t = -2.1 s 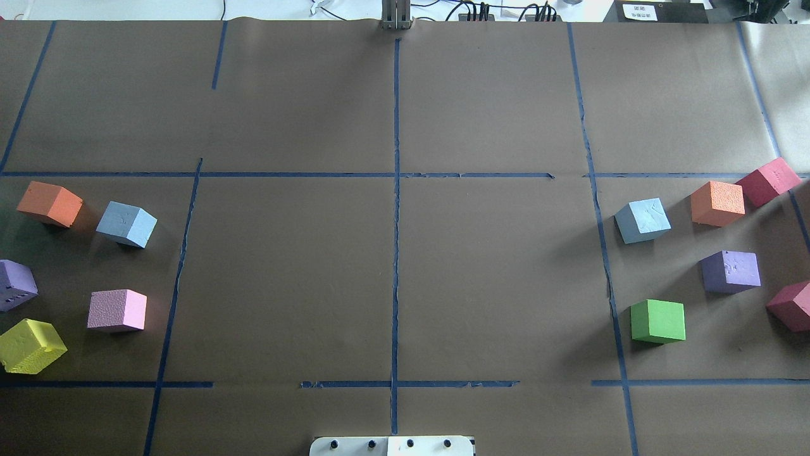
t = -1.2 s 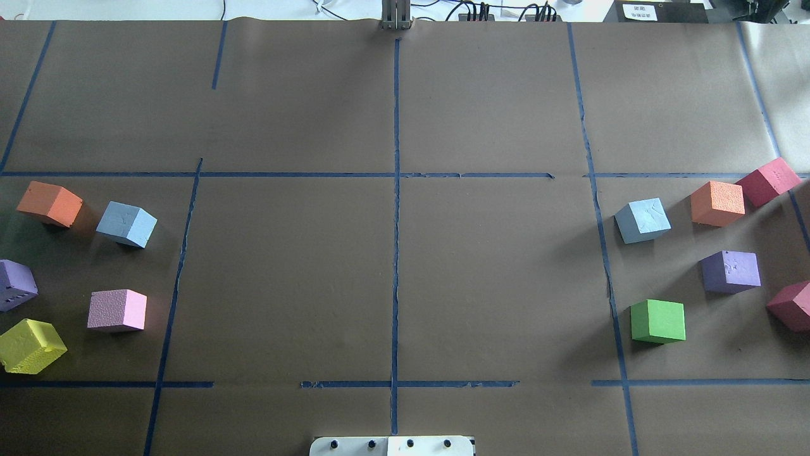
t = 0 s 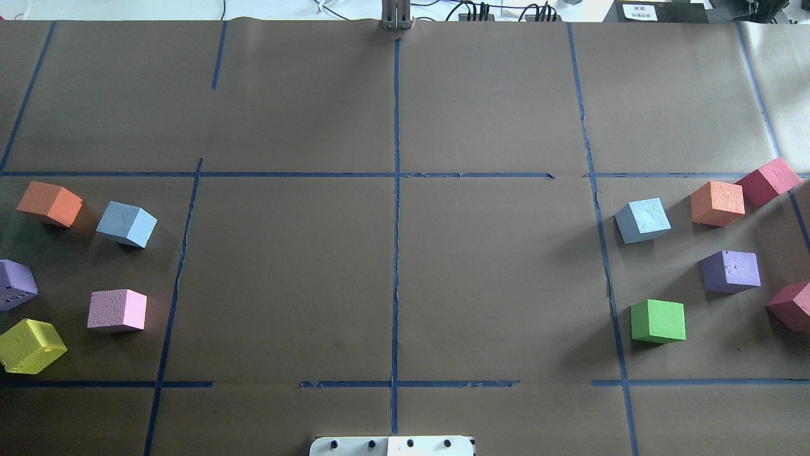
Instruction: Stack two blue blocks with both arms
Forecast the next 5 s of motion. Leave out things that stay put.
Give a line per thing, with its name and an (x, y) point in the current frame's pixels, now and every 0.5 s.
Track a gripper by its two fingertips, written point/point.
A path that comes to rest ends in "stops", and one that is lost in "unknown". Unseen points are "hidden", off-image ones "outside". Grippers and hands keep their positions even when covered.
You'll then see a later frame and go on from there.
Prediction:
light blue block: (643, 220) (643, 220) (643, 220) (643, 220) (643, 220) (643, 220) (643, 220) (626, 204) (607, 185) (506, 197) (422, 217)
robot's right gripper: outside (788, 150)/outside (701, 174)/(746, 168) (654, 193)/(697, 188) (631, 214)/(674, 208) (625, 224)/(667, 216) (625, 228)/(662, 221) (627, 212)/(653, 208) (554, 186)/(583, 183) (447, 207)/(477, 207) (400, 217)/(427, 219)

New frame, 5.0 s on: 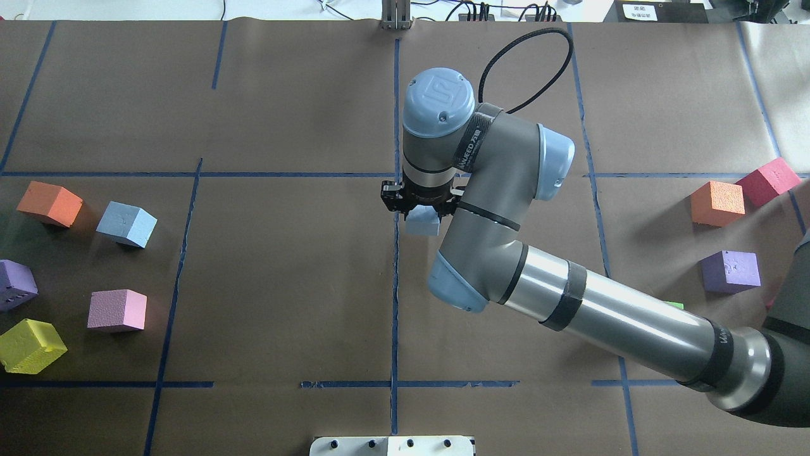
light blue block: (423, 217) (412, 220) (401, 224) (395, 225) stops
robot's left gripper: outside outside outside outside outside outside outside outside outside (46, 192)/(101, 198) (86, 193)/(134, 199)
robot's right gripper: (401, 216)/(428, 219) (388, 225)/(415, 227) (386, 227)/(413, 228) (382, 226)/(411, 227) (369, 221)/(415, 224) (368, 212)/(416, 216) (393, 180)/(446, 185) (504, 121)/(563, 120) (645, 105)/(702, 98) (776, 121)/outside outside

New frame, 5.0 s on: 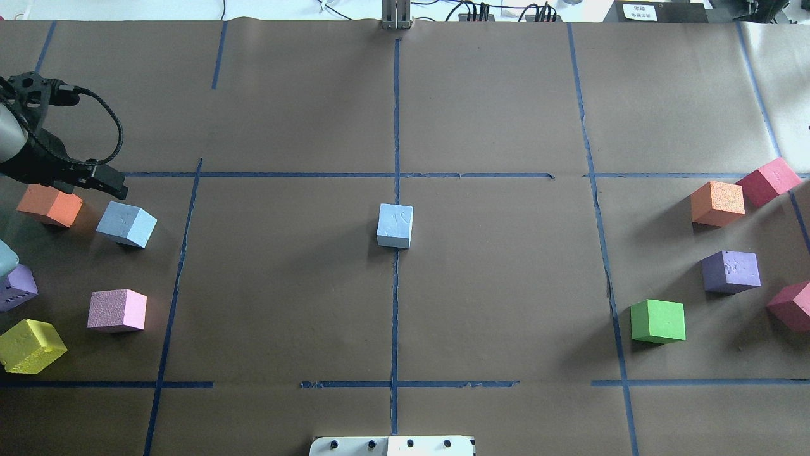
light blue block: (127, 224) (127, 224) (127, 224) (128, 224) (129, 223) (125, 215) (176, 198) (284, 181) (355, 181) (390, 194) (394, 205)
robot's left gripper: (86, 192)/(133, 198) (96, 207)/(143, 214) (99, 215)/(145, 223) (108, 223)/(153, 231) (120, 223)/(149, 229) (111, 208)/(143, 213) (167, 175)/(204, 177) (262, 166)/(298, 166) (354, 182)/(387, 181) (376, 191)/(407, 192) (378, 201)/(409, 202)

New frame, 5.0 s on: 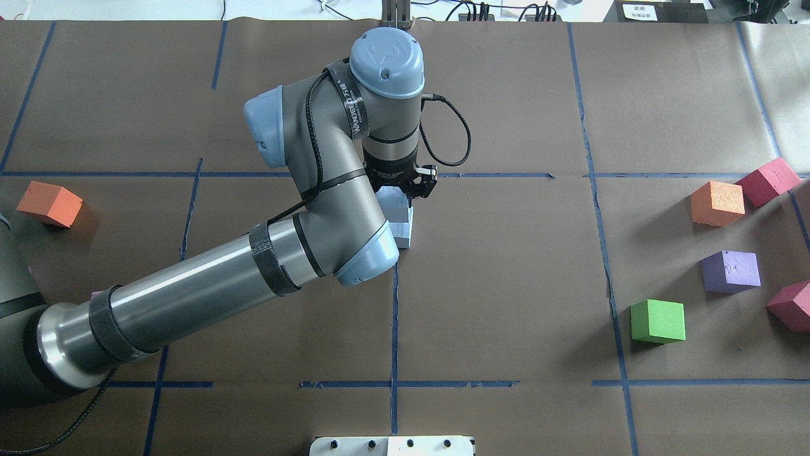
robot's left gripper: (378, 200)/(409, 202) (381, 208)/(411, 210) (374, 208)/(413, 211) (371, 200)/(422, 203) (333, 188)/(390, 190) (168, 178)/(229, 188) outside/(23, 161) outside outside outside outside

